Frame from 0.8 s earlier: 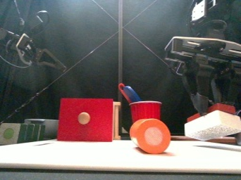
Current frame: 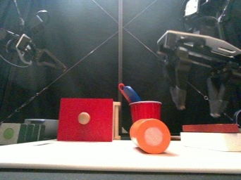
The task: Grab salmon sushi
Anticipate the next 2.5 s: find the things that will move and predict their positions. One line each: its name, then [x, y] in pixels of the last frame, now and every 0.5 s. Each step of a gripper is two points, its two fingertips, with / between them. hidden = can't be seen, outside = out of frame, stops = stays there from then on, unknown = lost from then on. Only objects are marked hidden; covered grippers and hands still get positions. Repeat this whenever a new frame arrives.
left gripper: [66, 69]/[64, 71] [69, 61]/[68, 63] [71, 57]/[69, 59] [70, 59]/[69, 61] stops
right gripper: [181, 109]/[215, 116] [159, 69]/[173, 82] [148, 53]/[151, 68] [158, 69]/[166, 83] [171, 86]/[188, 99] [184, 103]/[211, 115]

